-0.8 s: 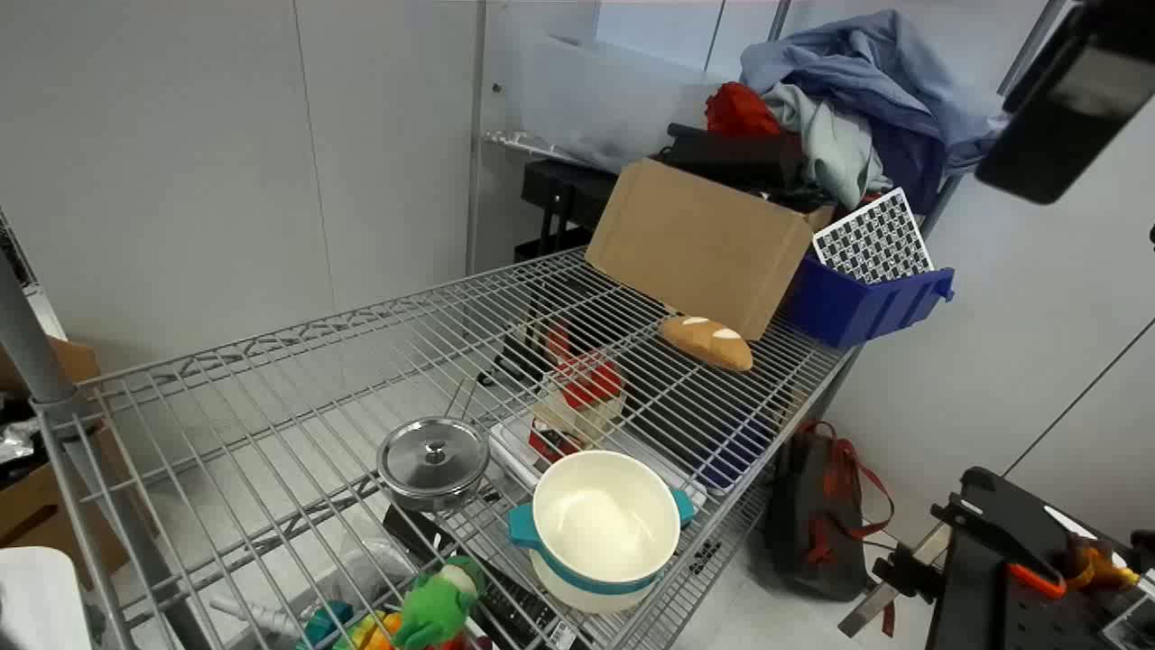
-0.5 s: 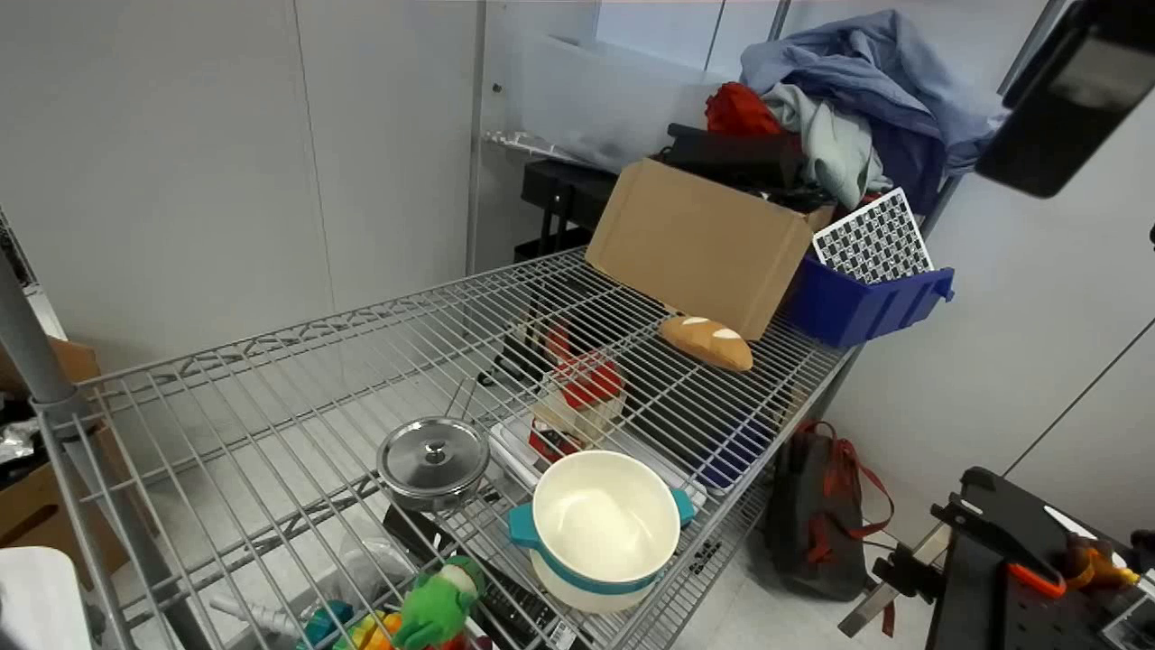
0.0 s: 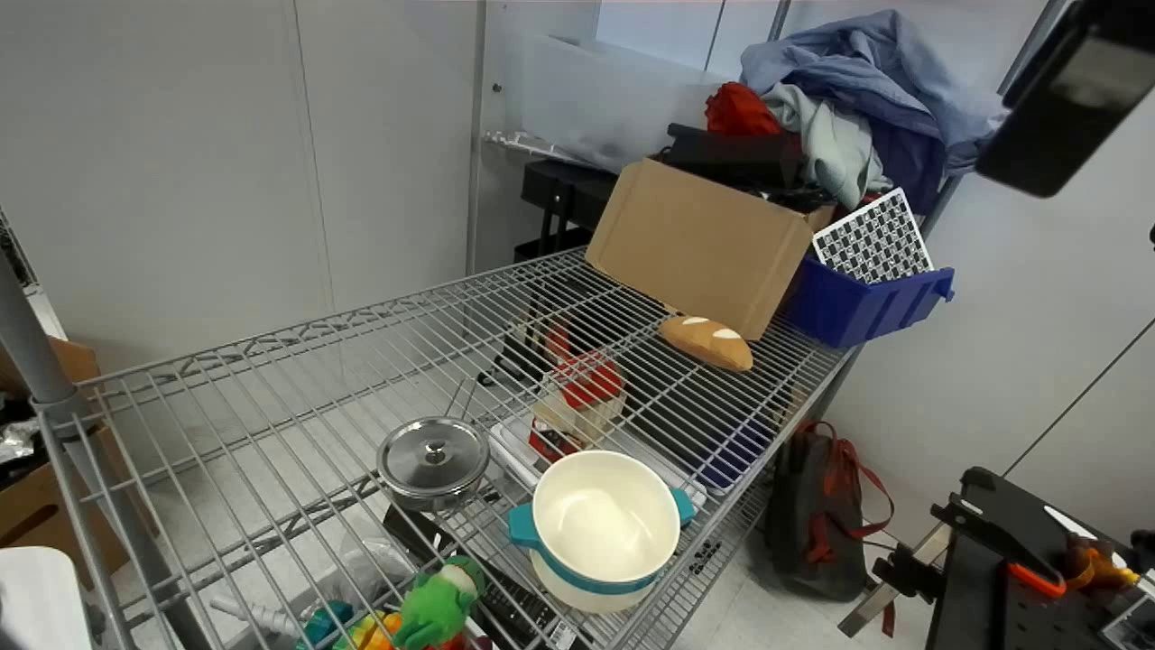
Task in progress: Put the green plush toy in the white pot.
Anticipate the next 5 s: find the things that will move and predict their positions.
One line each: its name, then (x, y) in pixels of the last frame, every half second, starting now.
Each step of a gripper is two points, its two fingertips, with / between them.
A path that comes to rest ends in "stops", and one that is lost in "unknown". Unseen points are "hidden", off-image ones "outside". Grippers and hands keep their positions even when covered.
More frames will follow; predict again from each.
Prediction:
green plush toy: (439, 605) (439, 605) (439, 605) (439, 605) (439, 605) (439, 605) hidden hidden hidden (541, 503) (677, 455)
white pot with teal handles: (603, 529) (603, 529) (603, 529) (603, 529) (603, 529) hidden hidden hidden hidden (654, 534) (653, 525)
robot gripper: outside outside (794, 311)/(892, 247) (589, 533)/(735, 455) (467, 514)/(606, 484) (408, 583)/(531, 555) (395, 625)/(497, 598) (423, 619)/(488, 601) (451, 589)/(488, 579) (523, 507)/(562, 499) (663, 460)/(695, 453)

